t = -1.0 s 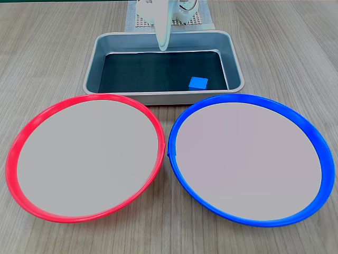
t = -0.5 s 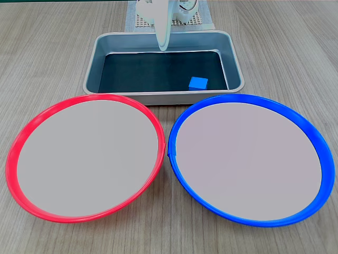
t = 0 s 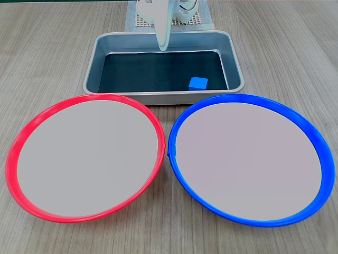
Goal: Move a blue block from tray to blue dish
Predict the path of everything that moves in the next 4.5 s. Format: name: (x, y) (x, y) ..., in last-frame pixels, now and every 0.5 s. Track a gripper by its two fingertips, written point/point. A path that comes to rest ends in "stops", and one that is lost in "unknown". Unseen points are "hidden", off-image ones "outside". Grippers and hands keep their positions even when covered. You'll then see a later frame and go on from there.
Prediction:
blue block: (198, 85) (198, 85) (198, 85) (208, 77) (225, 63) (242, 50) (255, 136) (253, 165) (249, 155) (249, 155)
white robot gripper: (163, 50)/(162, 47) (174, 51)/(173, 47) (169, 66)/(192, 67) (180, 70)/(214, 70) (202, 65)/(237, 62) (225, 61)/(260, 54) (229, 110)/(296, 129) (195, 79)/(229, 91) (166, 46)/(166, 42) (155, 49)/(155, 45)

